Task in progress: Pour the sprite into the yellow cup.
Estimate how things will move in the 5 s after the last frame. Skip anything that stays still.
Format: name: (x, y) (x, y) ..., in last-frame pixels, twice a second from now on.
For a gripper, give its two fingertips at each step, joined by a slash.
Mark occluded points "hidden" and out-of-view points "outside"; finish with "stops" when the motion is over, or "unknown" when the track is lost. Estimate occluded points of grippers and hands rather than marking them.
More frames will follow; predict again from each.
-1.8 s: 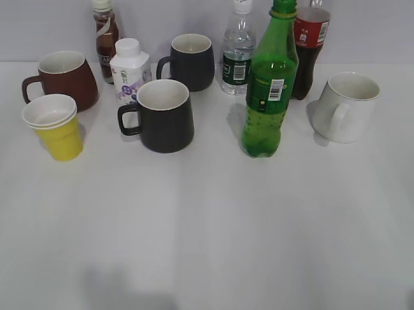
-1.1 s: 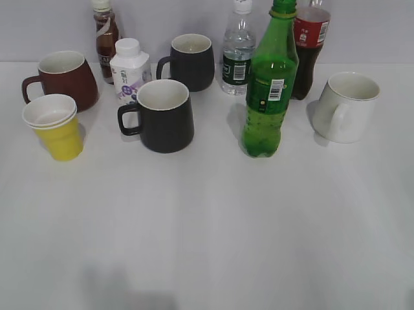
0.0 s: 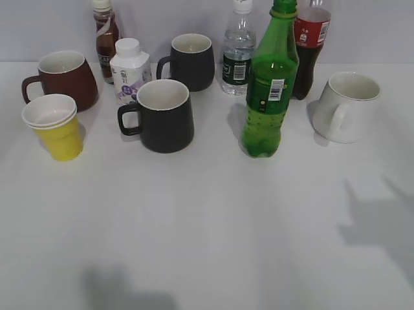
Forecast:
yellow paper cup: (55, 127) (55, 127) (55, 127) (55, 127) (55, 127) (56, 126) (65, 118) (80, 129) (119, 147) (160, 156) (175, 161)
green Sprite bottle: (270, 83) (270, 83) (270, 83) (270, 83) (270, 83) (270, 83) (271, 82) (268, 81) (264, 77) (254, 75) (245, 82)
robot's left gripper: outside outside outside/(11, 158) (21, 153)/(60, 160) (37, 142)/(73, 150) (58, 127)/(90, 133) (65, 119)/(88, 123) (81, 127)/(103, 136) (129, 146)/(145, 162) (181, 148)/(196, 169) (191, 158)/(205, 180)
robot's right gripper: outside (353, 102)/(388, 87) (323, 109)/(355, 103) (316, 95)/(360, 88) (311, 81)/(353, 74) (293, 102)/(332, 93) (255, 112)/(290, 98) (240, 96)/(270, 84) (239, 93)/(263, 83) (233, 91)/(252, 66) (233, 93)/(242, 62)

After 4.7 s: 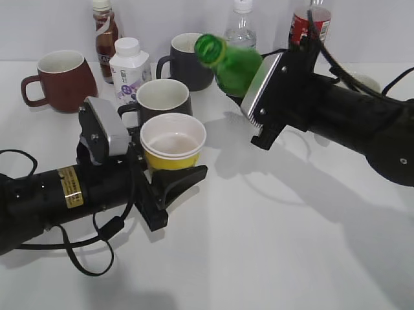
yellow paper cup: (172, 155) (178, 166) (181, 172) (183, 178) (183, 182) (184, 186) (182, 185) (170, 159) (99, 122) (54, 112) (60, 112)
green Sprite bottle: (246, 76) (243, 87) (244, 89) (245, 91) (245, 92) (245, 92) (244, 91) (241, 79) (248, 47) (257, 56) (260, 61)
robot's left gripper: (186, 151)/(201, 171) (193, 161)/(207, 184) (196, 166)/(209, 191) (199, 172)/(210, 197) (199, 177)/(210, 203) (200, 182)/(210, 209) (198, 179)/(209, 205) (188, 155)/(202, 176) (115, 119)/(138, 130) (56, 107)/(83, 112) (58, 107)/(83, 112)
robot's right gripper: (234, 92)/(248, 63) (234, 94)/(239, 62) (236, 93)/(237, 63) (237, 93)/(235, 64) (236, 93)/(233, 65) (236, 93)/(233, 65) (236, 93)/(234, 64) (228, 95)/(240, 64) (222, 63)/(245, 46) (234, 66)/(258, 56) (234, 75)/(258, 65)

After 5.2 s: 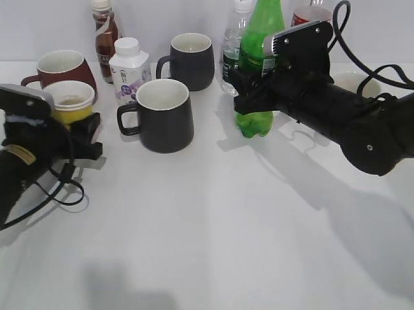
green Sprite bottle: (260, 62) (260, 61) (256, 70) (251, 73) stops
robot's left gripper: (72, 113)/(95, 119) (75, 120)/(106, 127) (53, 128)/(89, 136) (31, 142)/(69, 147) (12, 161)/(49, 159) outside outside stops
robot's right gripper: (235, 74)/(258, 65) (234, 73)/(258, 63) (231, 84)/(254, 74) (222, 89)/(253, 75) (240, 108)/(272, 98) (311, 145)/(342, 139) outside outside stops

